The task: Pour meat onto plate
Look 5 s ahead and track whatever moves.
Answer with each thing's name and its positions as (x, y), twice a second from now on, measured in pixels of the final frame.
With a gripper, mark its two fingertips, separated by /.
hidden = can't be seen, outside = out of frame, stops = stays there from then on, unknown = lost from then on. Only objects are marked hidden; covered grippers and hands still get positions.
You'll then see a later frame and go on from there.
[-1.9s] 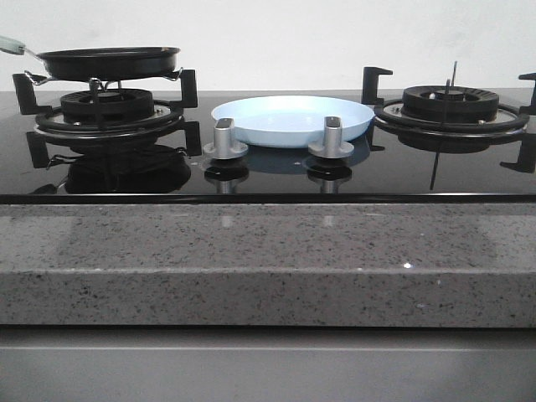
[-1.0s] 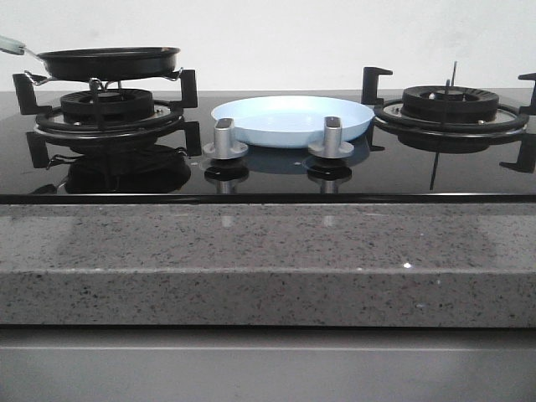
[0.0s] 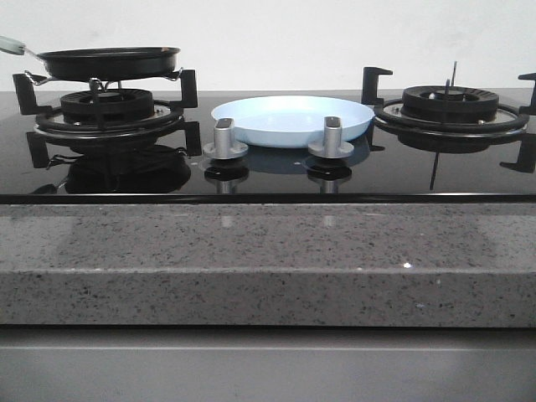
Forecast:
robot's right gripper: outside outside outside outside outside outside outside outside (343, 65)/(375, 69) (340, 101)/(364, 103) (349, 108)/(352, 109)

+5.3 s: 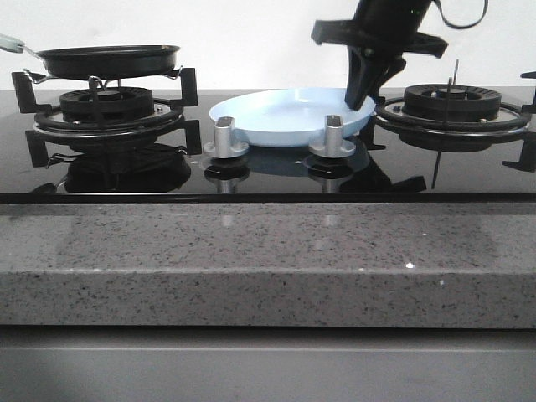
light blue plate: (291, 117) (296, 53) (286, 63) (288, 100) stops
black frying pan: (106, 63) (106, 63) (106, 63) (106, 63) (106, 63) (106, 63) (106, 63) (106, 63) (101, 58) (126, 37) (183, 4)
robot's right gripper: (347, 99)/(349, 99) (356, 27)/(358, 28) (354, 30)/(356, 31) (364, 65)/(366, 65) stops

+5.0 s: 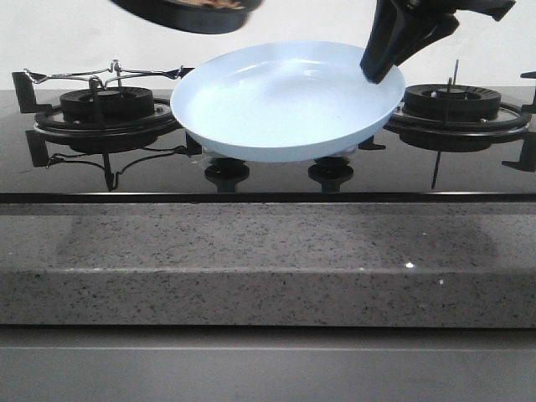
black frying pan: (183, 4) (230, 13) (249, 0) (232, 0) (244, 0) (193, 0) (121, 13) (94, 44) (88, 60) stops
brown meat slices: (209, 1) (248, 29) (257, 29) (269, 120) stops

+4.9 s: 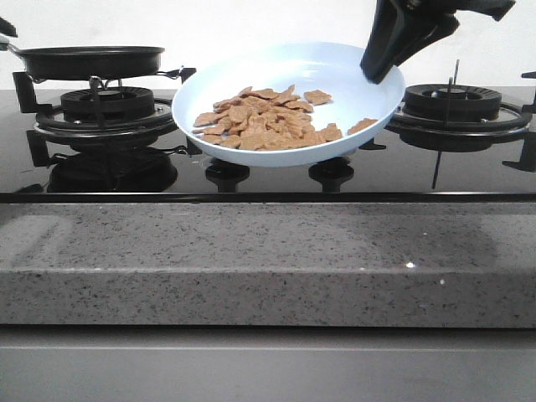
light blue plate: (288, 104) (288, 104) (288, 104) (288, 104) (288, 104) (285, 79) (278, 76) (274, 117) stops
brown meat slices: (267, 121) (267, 121) (267, 121) (267, 121) (267, 121) (261, 94) (254, 82) (257, 120) stops
robot's right gripper: (363, 64)/(366, 64) (363, 64)/(366, 64) (363, 64)/(366, 64) (363, 64)/(366, 64) (363, 64)/(366, 64) (358, 47)/(360, 48) (342, 55)/(344, 55) (335, 100)/(338, 101) (343, 72)/(369, 81) (373, 23)/(374, 23) outside

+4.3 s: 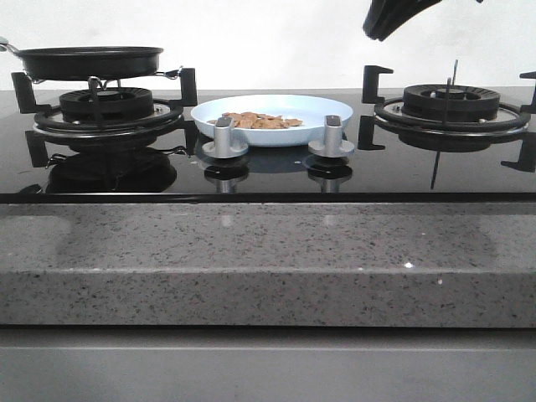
robot's right gripper: (364, 27)/(373, 31) outside outside outside outside outside outside outside outside outside outside

